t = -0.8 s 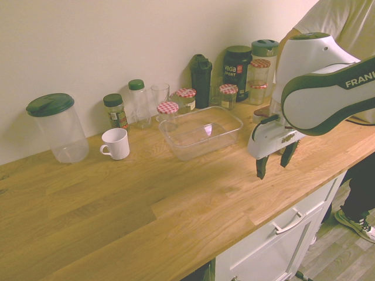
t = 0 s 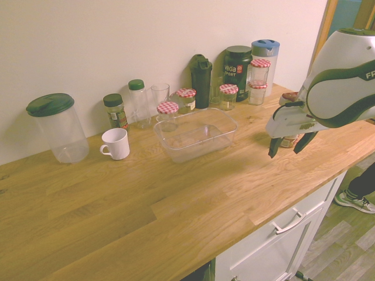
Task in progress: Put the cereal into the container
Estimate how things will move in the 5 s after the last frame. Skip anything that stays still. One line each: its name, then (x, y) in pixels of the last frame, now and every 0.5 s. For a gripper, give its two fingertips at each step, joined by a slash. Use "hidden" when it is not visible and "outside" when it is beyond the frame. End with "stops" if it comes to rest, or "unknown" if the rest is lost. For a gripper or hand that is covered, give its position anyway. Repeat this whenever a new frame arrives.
small cereal cup: (289, 133) (289, 133) (289, 133) (287, 129) (284, 125) (284, 123) (282, 111) (259, 96) (222, 102) (200, 117) (198, 125)
robot gripper: (271, 157)/(295, 153) (279, 147)/(303, 145) (282, 138)/(307, 138) (275, 132)/(299, 132) (273, 128)/(295, 127) (273, 125)/(294, 124) (272, 112)/(292, 113) (248, 97)/(270, 97) (213, 105)/(232, 102) (192, 122)/(209, 117) (191, 130)/(207, 124)

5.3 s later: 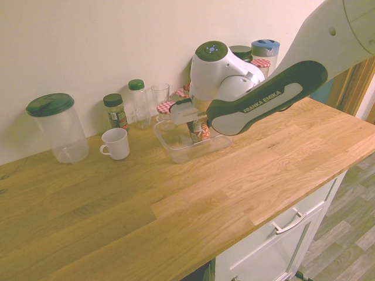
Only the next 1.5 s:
robot gripper: (192, 132)/(208, 127) (189, 132)/(210, 127) (184, 134)/(208, 129) (181, 135)/(207, 131)

